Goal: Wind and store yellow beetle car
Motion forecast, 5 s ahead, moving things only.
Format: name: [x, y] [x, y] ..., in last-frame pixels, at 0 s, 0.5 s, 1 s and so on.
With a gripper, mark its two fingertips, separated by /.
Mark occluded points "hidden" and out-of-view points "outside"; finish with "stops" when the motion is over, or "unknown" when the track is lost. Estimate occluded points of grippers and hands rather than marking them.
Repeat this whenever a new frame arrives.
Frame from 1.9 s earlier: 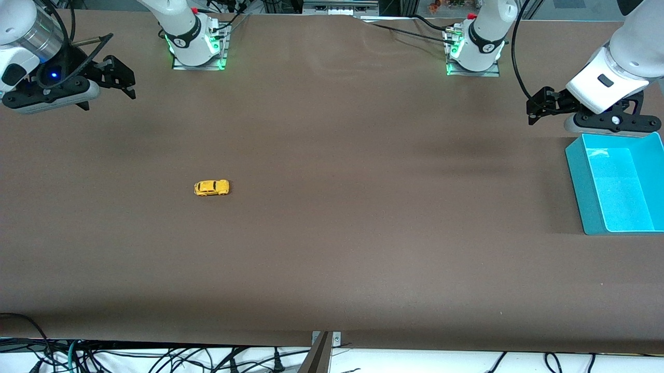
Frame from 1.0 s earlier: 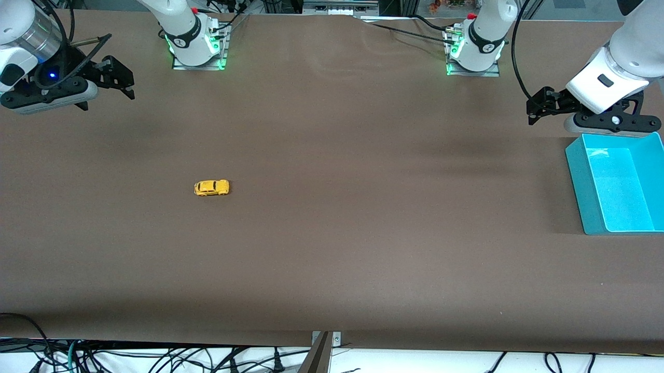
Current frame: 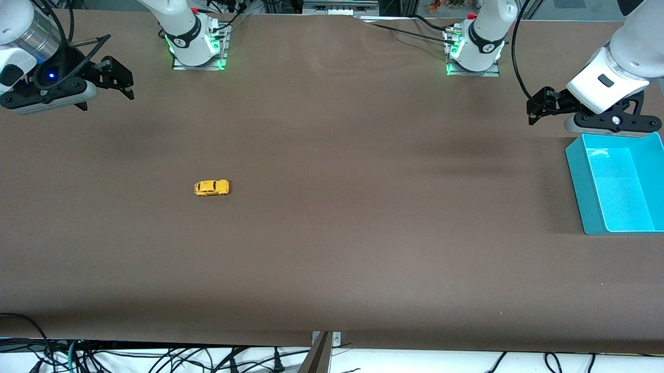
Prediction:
robot's right gripper: [87, 106]/[130, 96] [87, 106]/[130, 96] [87, 106]/[130, 96] [87, 106]/[130, 96] [88, 106]/[130, 96] [88, 106]/[131, 96] [98, 108]/[139, 98] [155, 146]/[183, 125] [188, 181]/[200, 154] [207, 192]/[210, 166] [211, 197]/[213, 172]

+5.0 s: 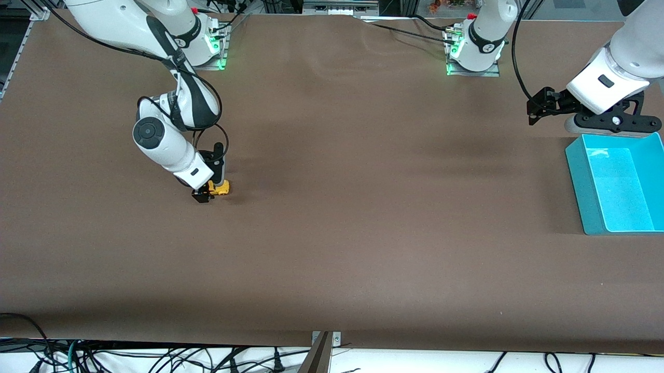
yellow beetle toy car: [212, 188] [211, 188] [205, 188] [199, 188] [187, 188] [170, 187] [155, 186] [189, 183] [261, 178] [333, 173] [382, 170]
robot's right gripper: [211, 198]/[213, 172] [211, 196]/[212, 177] [211, 193]/[212, 181] [202, 194]/[203, 182] [185, 194]/[186, 183] [168, 194]/[168, 183] [150, 193]/[150, 181] [149, 193]/[151, 176] [149, 204]/[153, 176] [132, 195]/[149, 164] [114, 159]/[145, 134]

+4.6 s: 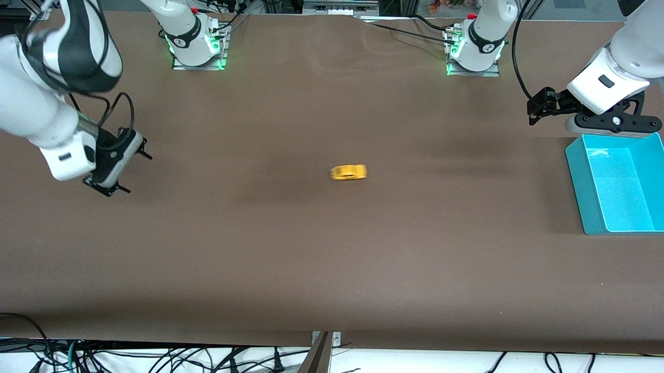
yellow beetle toy car: [349, 172] [392, 169] [435, 166] [478, 163] [521, 160] [551, 157] stops
robot's left gripper: [533, 120]/[576, 124] [533, 120]/[576, 124] [533, 120]/[576, 124] [537, 120]/[580, 125] [548, 109]/[584, 130] [570, 128]/[593, 158] [567, 141]/[579, 169] [563, 141]/[571, 167] [556, 143]/[564, 168] [551, 145]/[558, 168] [548, 153]/[552, 164]
robot's right gripper: [127, 189]/[147, 158] [108, 152]/[142, 130] [99, 143]/[135, 125] [99, 143]/[135, 125] [98, 143]/[134, 125] [97, 142]/[134, 126] [68, 102]/[111, 93] stops

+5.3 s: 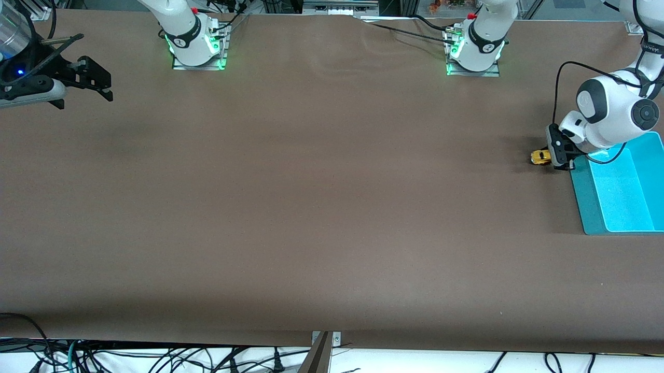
yellow beetle toy car: [547, 156] [563, 160] [592, 161] [615, 162] [606, 165] stops
robot's left gripper: [545, 151]/[548, 163] [556, 151]/[558, 165] [595, 157]/[598, 171] [613, 154]/[614, 168] [602, 159]/[603, 172] [611, 157]/[614, 179] [645, 150]/[651, 180] [634, 154]/[646, 186] [602, 146]/[620, 177] [567, 131]/[599, 157] [529, 128]/[569, 141]

